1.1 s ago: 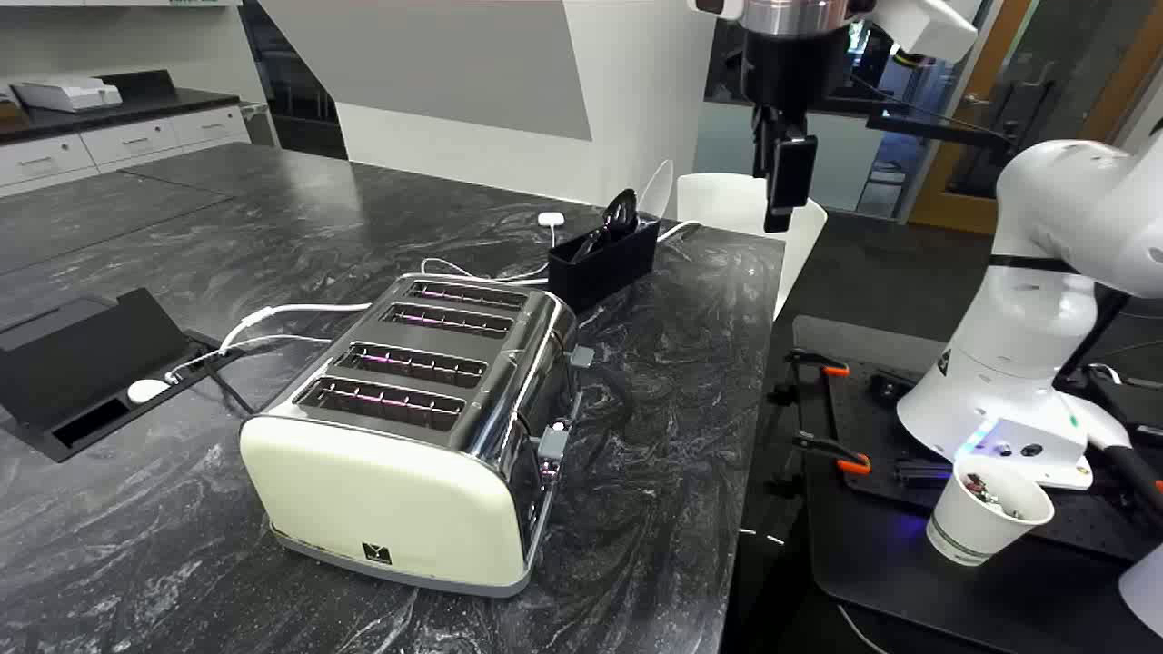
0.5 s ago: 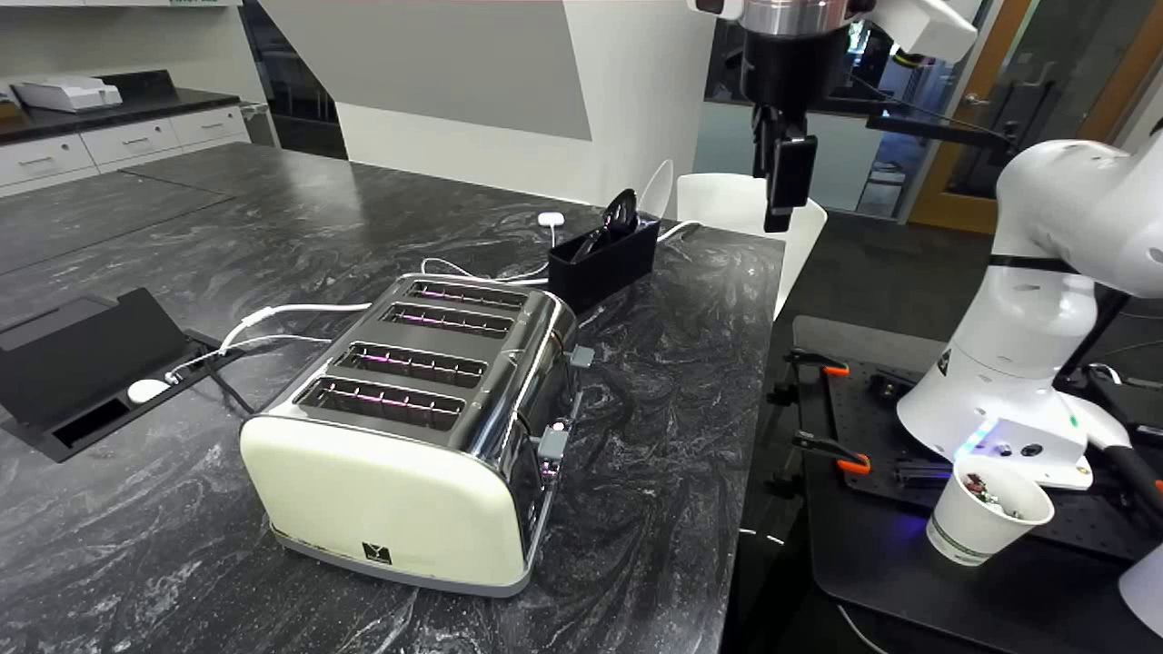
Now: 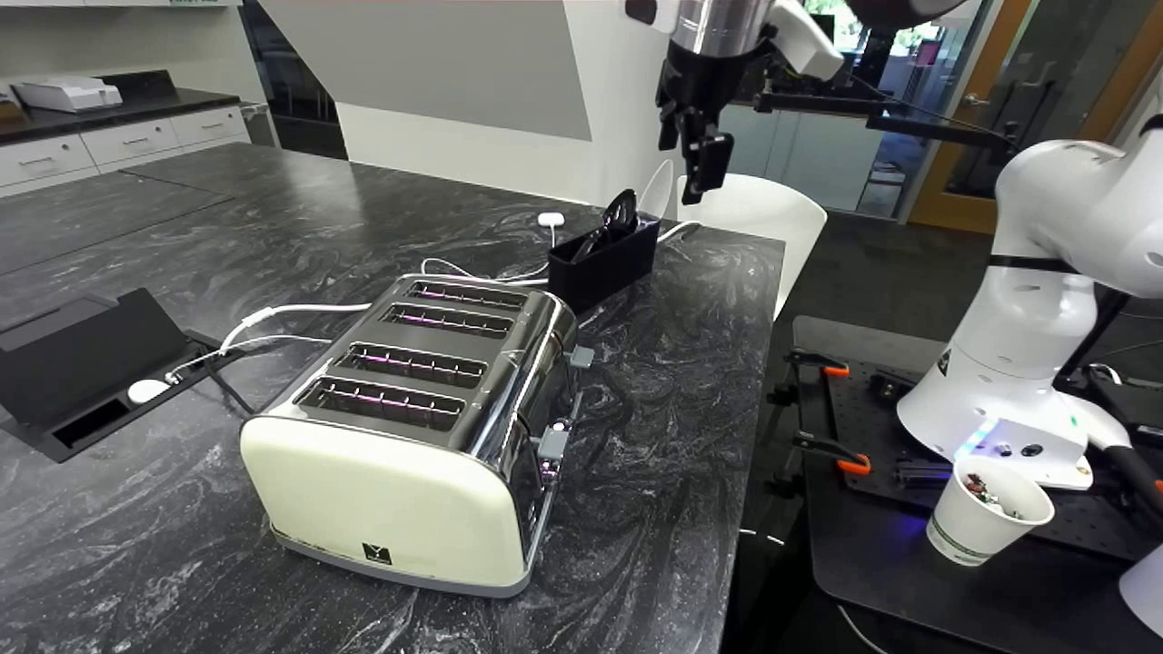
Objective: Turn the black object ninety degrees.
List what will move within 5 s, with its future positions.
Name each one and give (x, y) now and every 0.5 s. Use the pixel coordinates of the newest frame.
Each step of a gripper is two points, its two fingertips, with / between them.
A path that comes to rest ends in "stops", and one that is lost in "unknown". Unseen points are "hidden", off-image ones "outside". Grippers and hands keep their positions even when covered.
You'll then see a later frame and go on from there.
black cutlery basket: (602, 263) (602, 263) (602, 263) (602, 263) (602, 263) (602, 263) (602, 263) (602, 263) (608, 260) (635, 250) (670, 246)
gripper: (667, 150)/(690, 200) (597, 204)/(636, 243) (596, 214)/(635, 252) (578, 219)/(623, 248) (574, 250)/(622, 272) (577, 265)/(622, 287) (573, 275)/(606, 294) (572, 276)/(580, 282) (577, 276)/(578, 278) (604, 271)/(606, 272) (627, 265)/(629, 266)

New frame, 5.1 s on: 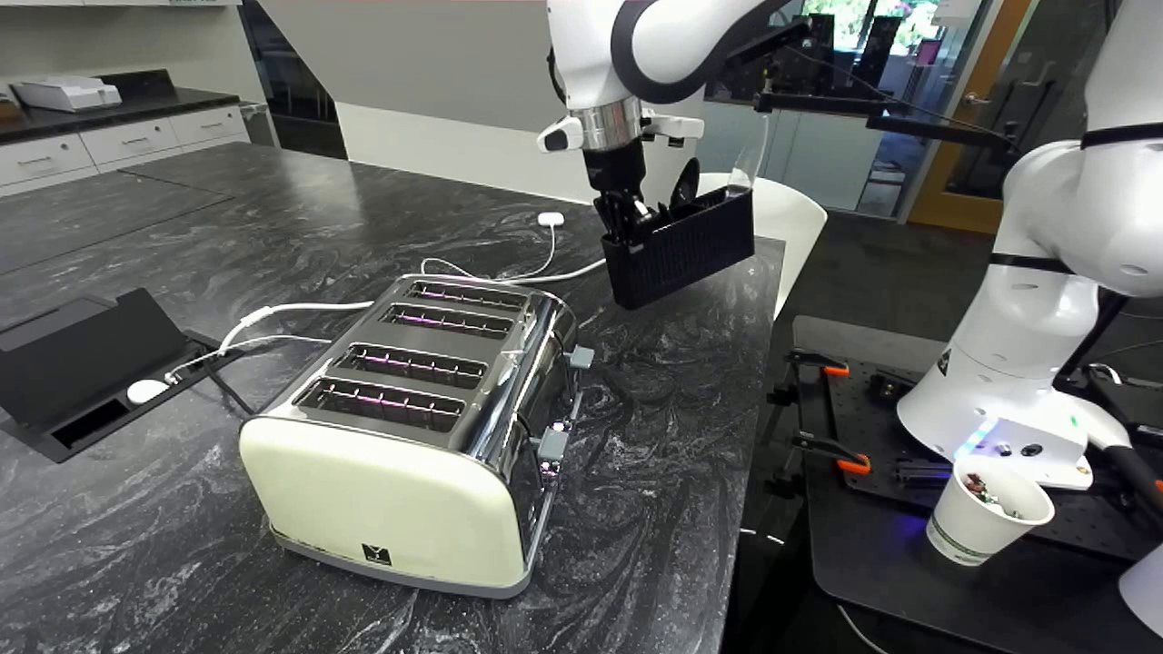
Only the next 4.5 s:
black cutlery basket: (680, 245) (675, 265) (671, 284) (653, 292) (634, 299) (614, 305) (605, 310) stops
gripper: (632, 264)/(634, 265) (622, 270)/(623, 271) (589, 277)/(589, 279) (560, 268)/(559, 269) (547, 271)/(546, 272) (535, 289)/(534, 290) (530, 298)/(528, 299) (533, 283)/(521, 301) (552, 239)/(536, 270) (605, 179)/(604, 206)

